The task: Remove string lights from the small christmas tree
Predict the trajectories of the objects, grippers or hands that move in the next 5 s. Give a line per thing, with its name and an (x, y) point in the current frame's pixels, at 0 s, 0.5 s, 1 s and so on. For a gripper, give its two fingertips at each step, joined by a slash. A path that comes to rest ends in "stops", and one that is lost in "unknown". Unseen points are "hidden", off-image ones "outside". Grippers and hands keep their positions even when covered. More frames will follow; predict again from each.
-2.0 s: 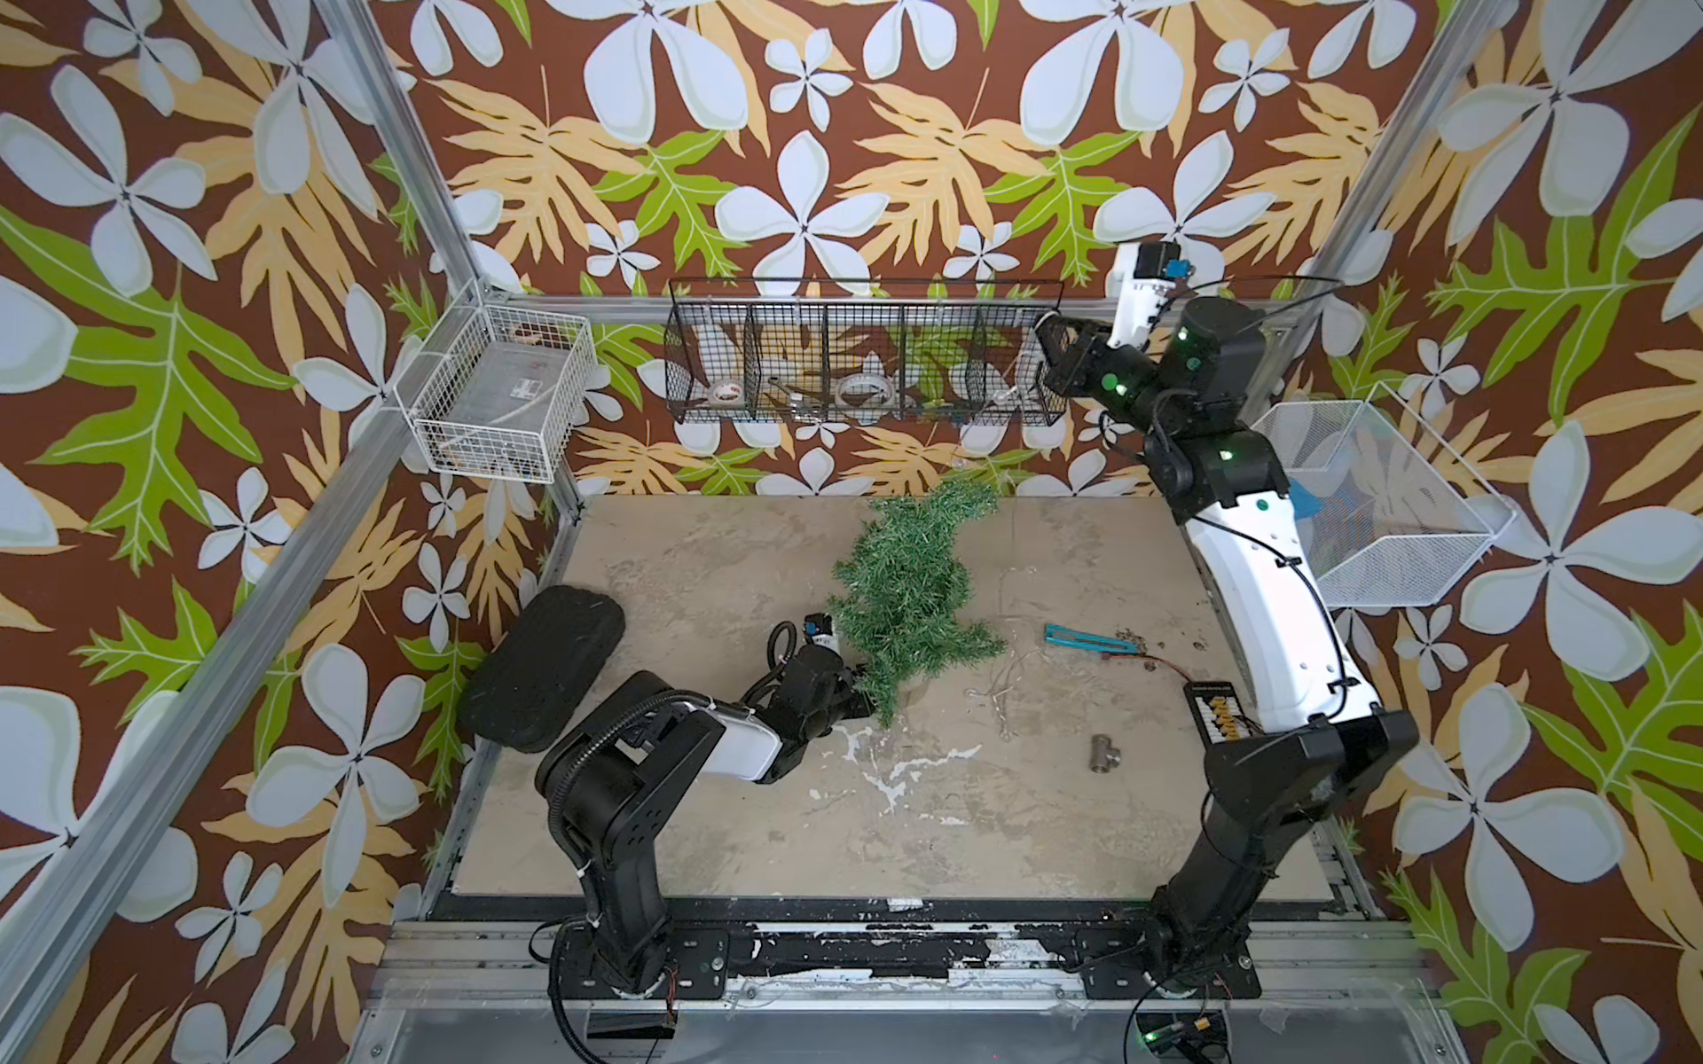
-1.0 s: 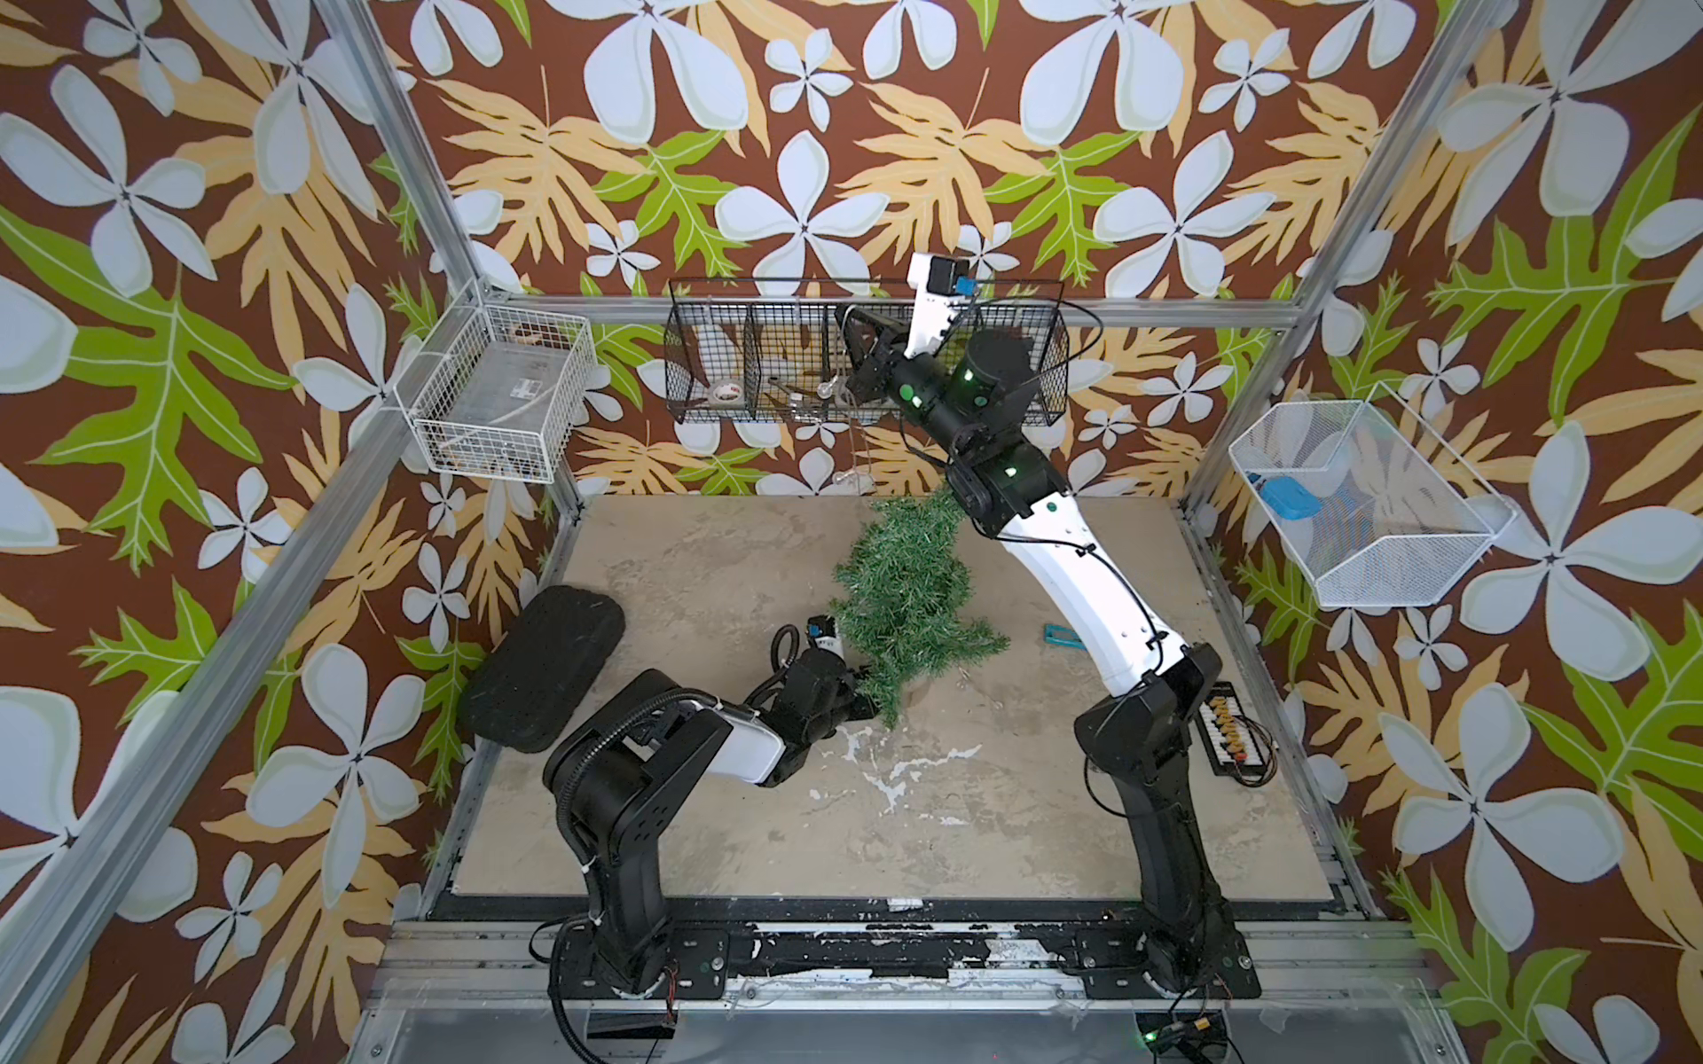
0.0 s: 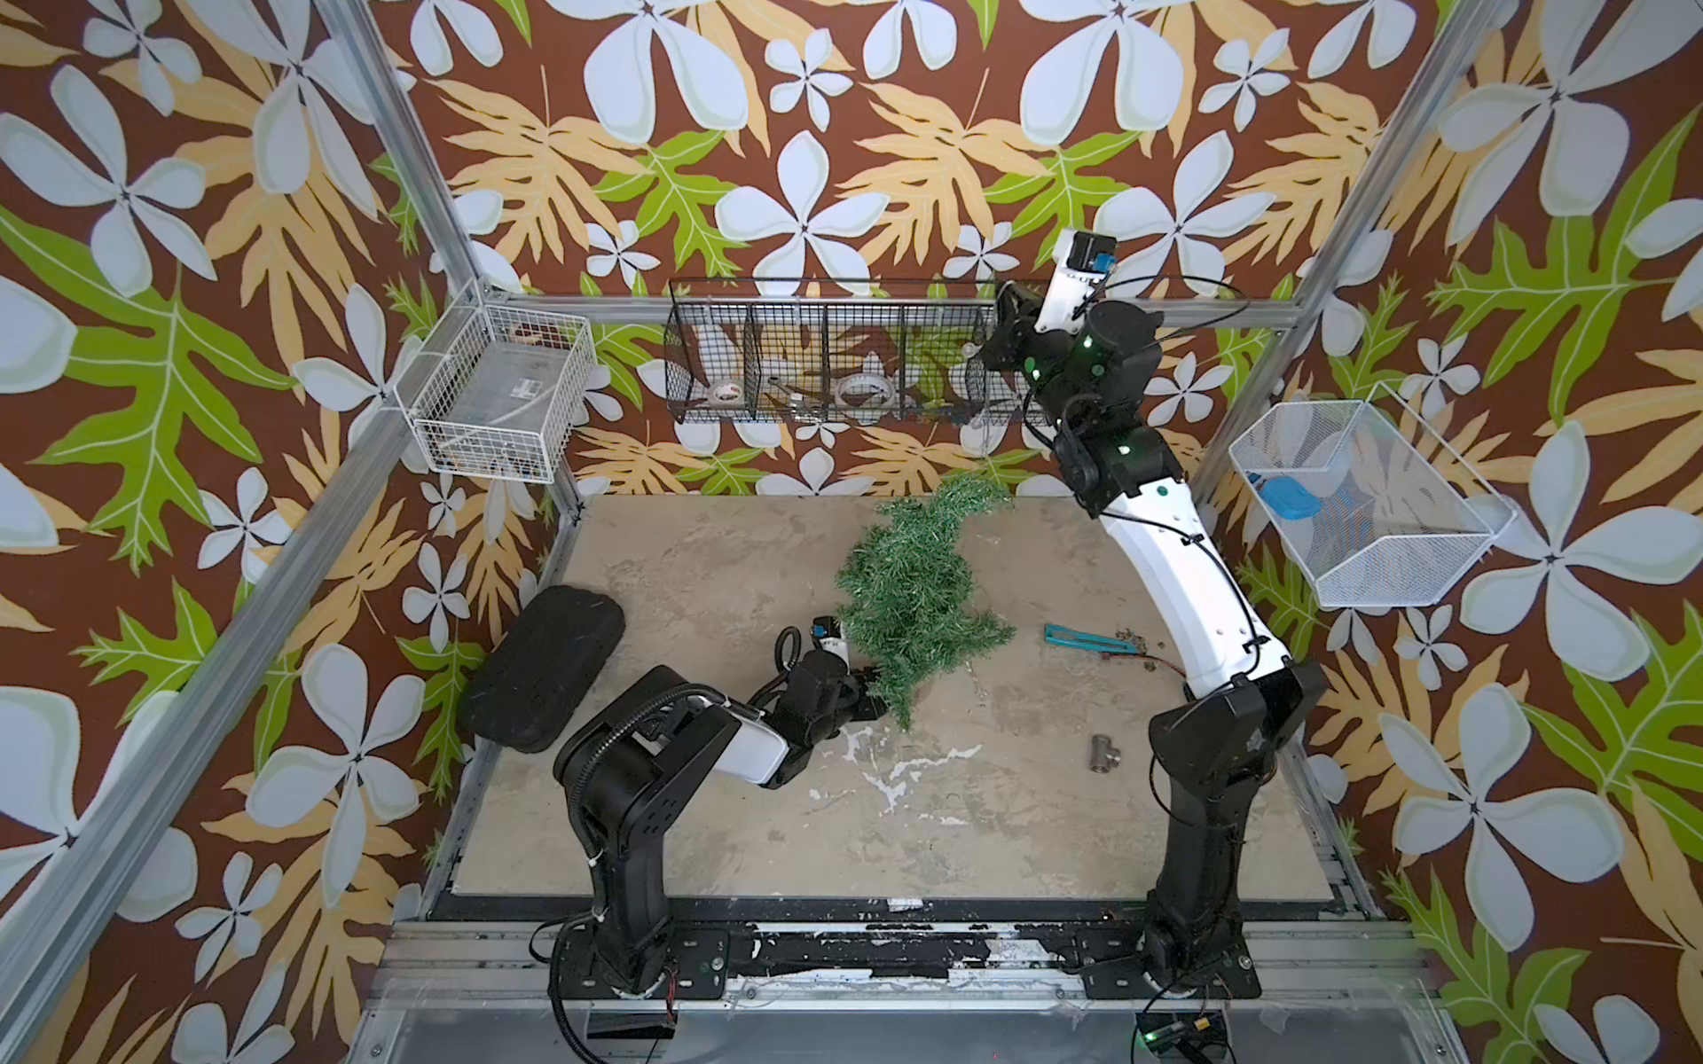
string lights with clear battery box: (961, 500) (994, 558) (1012, 612) (998, 665) (984, 667) (982, 662) (985, 657) (989, 656) (1018, 645) (1047, 593) (1060, 564)
left gripper: (881, 686)/(889, 702) (881, 686)/(889, 702) (879, 686)/(888, 702) (859, 685)/(875, 703) (819, 696)/(832, 709) (776, 726)/(790, 739) (766, 718)/(779, 726) stops
right gripper: (1001, 295)/(1009, 290) (1044, 380)/(1052, 375) (1063, 480)/(1071, 475) (1031, 616)/(1038, 610) (985, 654)/(987, 644) (968, 630)/(968, 609) (964, 619)/(964, 602) (973, 613)/(976, 605) (1004, 584)/(1009, 576) (1050, 513)/(1055, 505) (1045, 498)/(1050, 490)

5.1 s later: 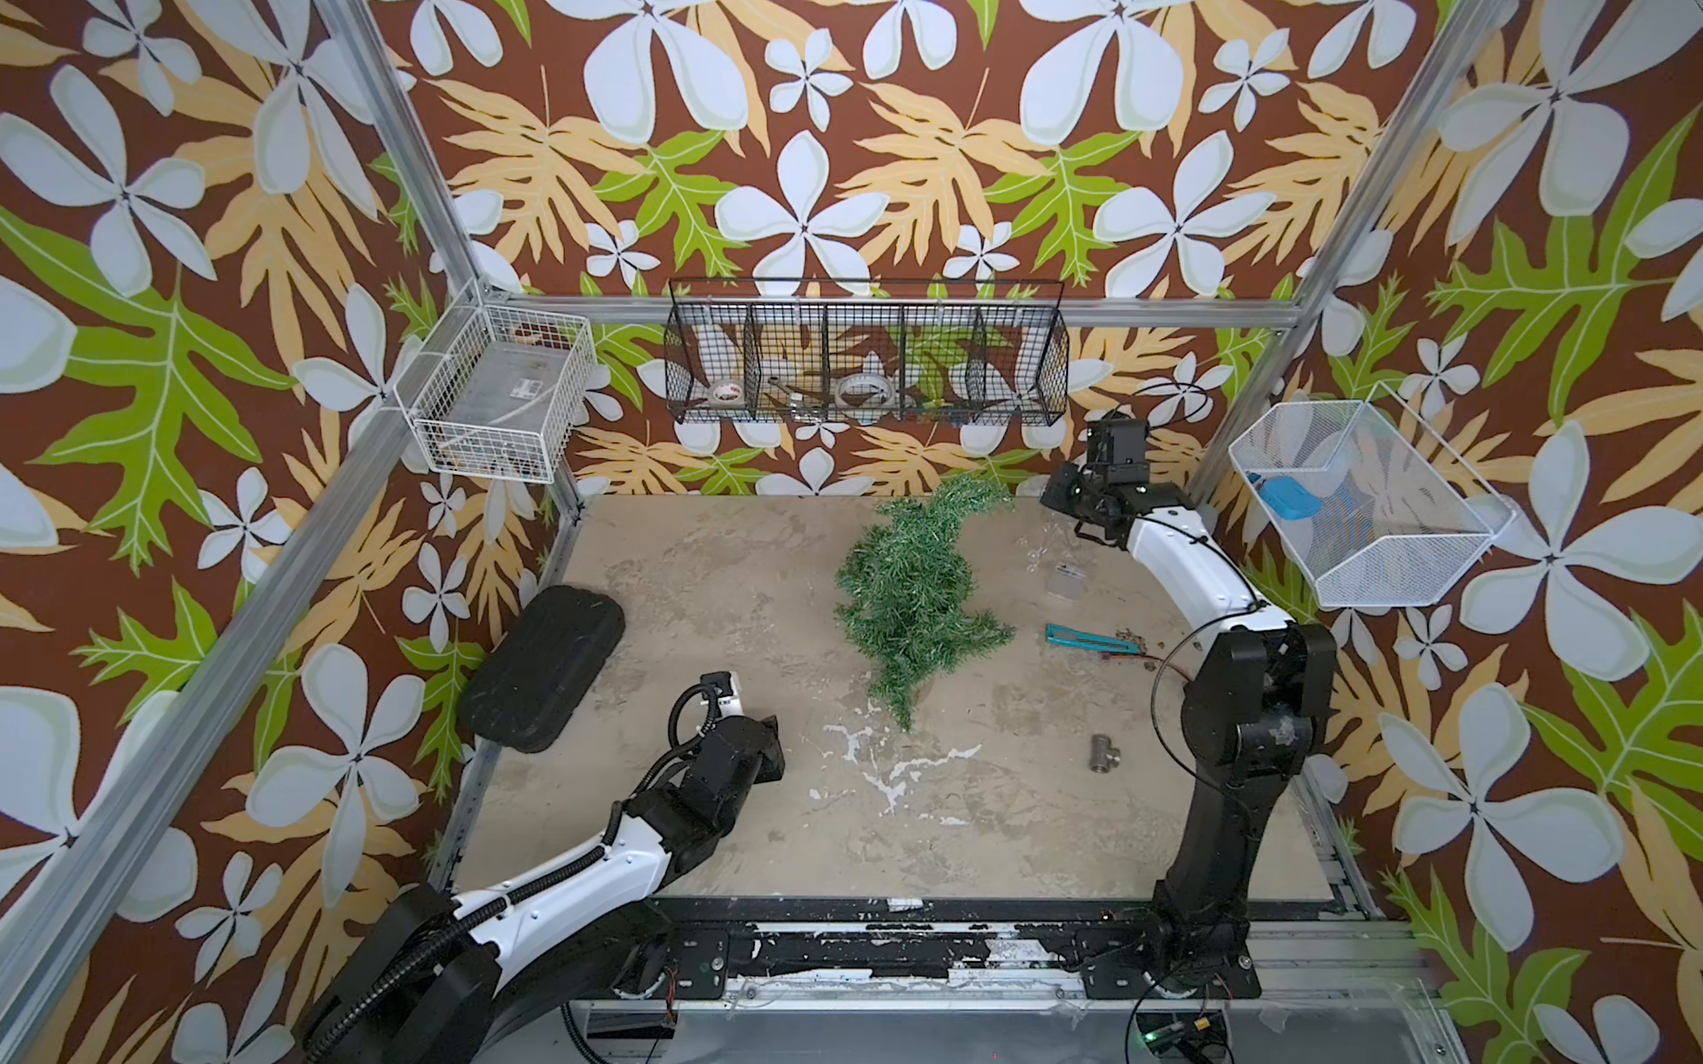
right gripper: (1043, 497)/(1048, 489) (1046, 541)/(1051, 536) (1058, 543)/(1064, 539) (1063, 541)/(1078, 539) (1059, 598)/(1080, 559) (1064, 581)/(1082, 545) (1019, 567)/(1030, 540) (1046, 549)/(1057, 520) (1048, 568)/(1059, 539) (1033, 599)/(1047, 570) (1064, 649)/(1081, 610)

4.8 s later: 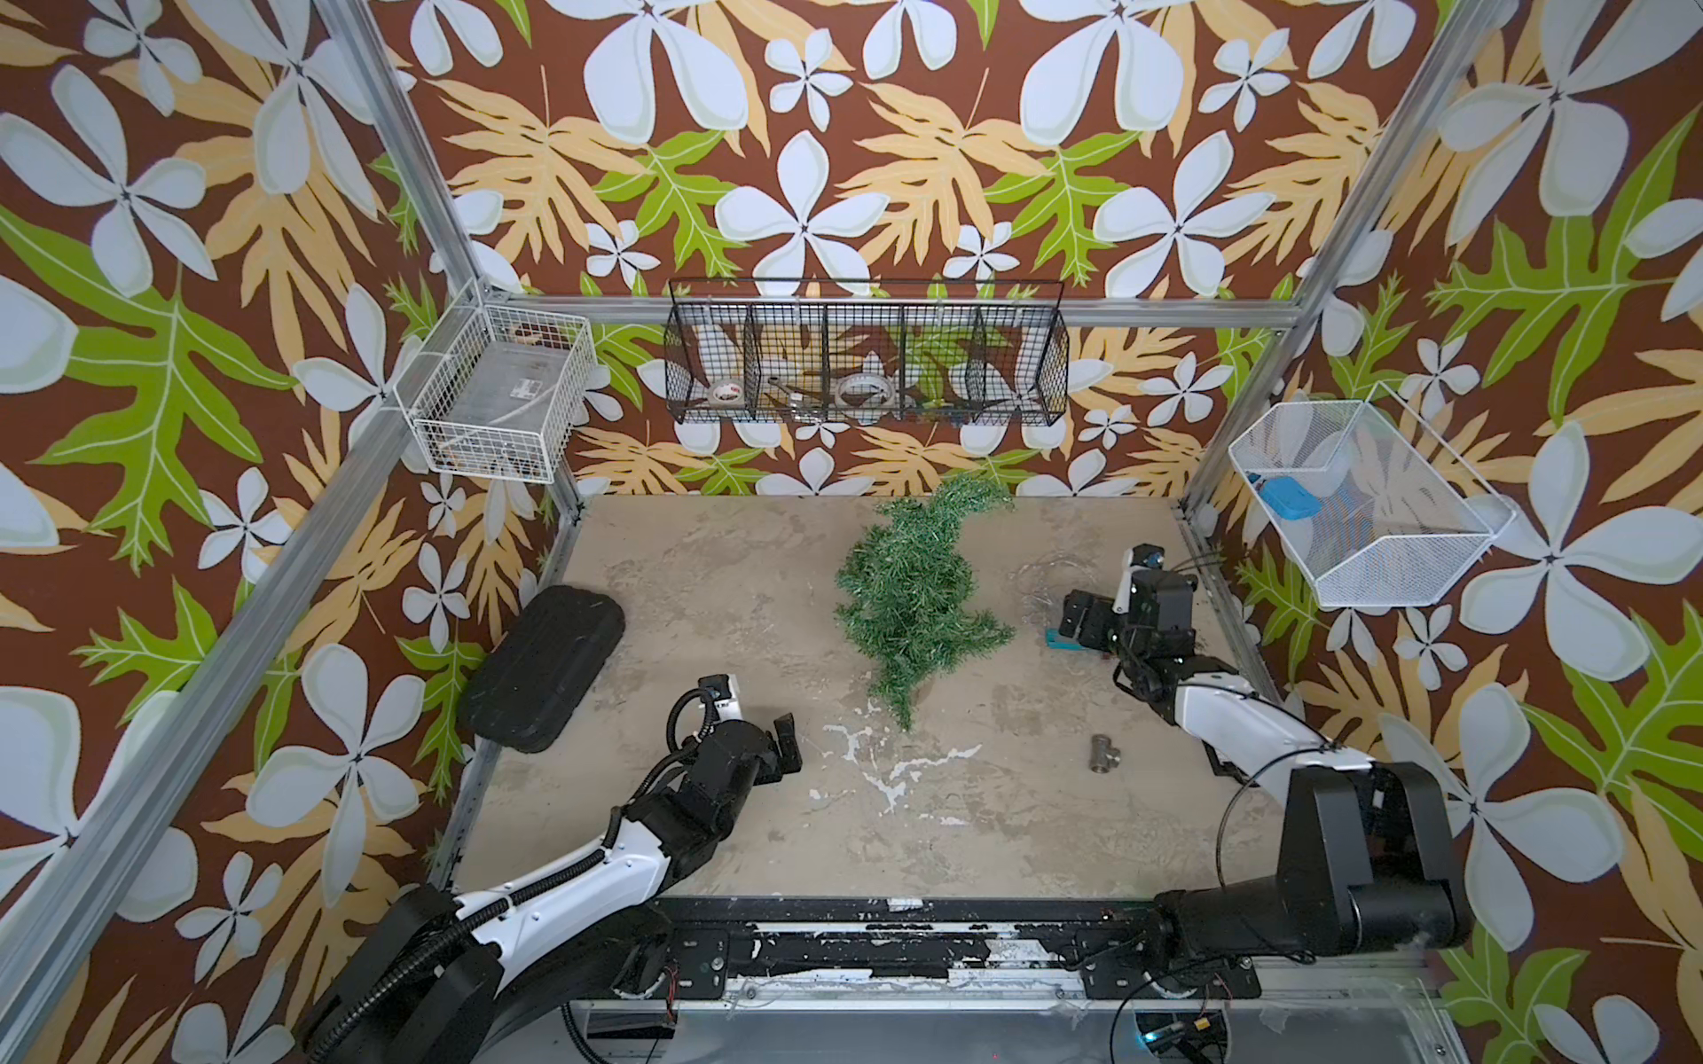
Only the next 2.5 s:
left gripper: (742, 700)/(790, 716) (744, 701)/(792, 717) (711, 678)/(772, 683) (650, 668)/(725, 659) (630, 665)/(706, 654) (639, 649)/(713, 641)
right gripper: (1059, 630)/(1075, 593) (1072, 678)/(1090, 635) (1078, 695)/(1095, 649) stops

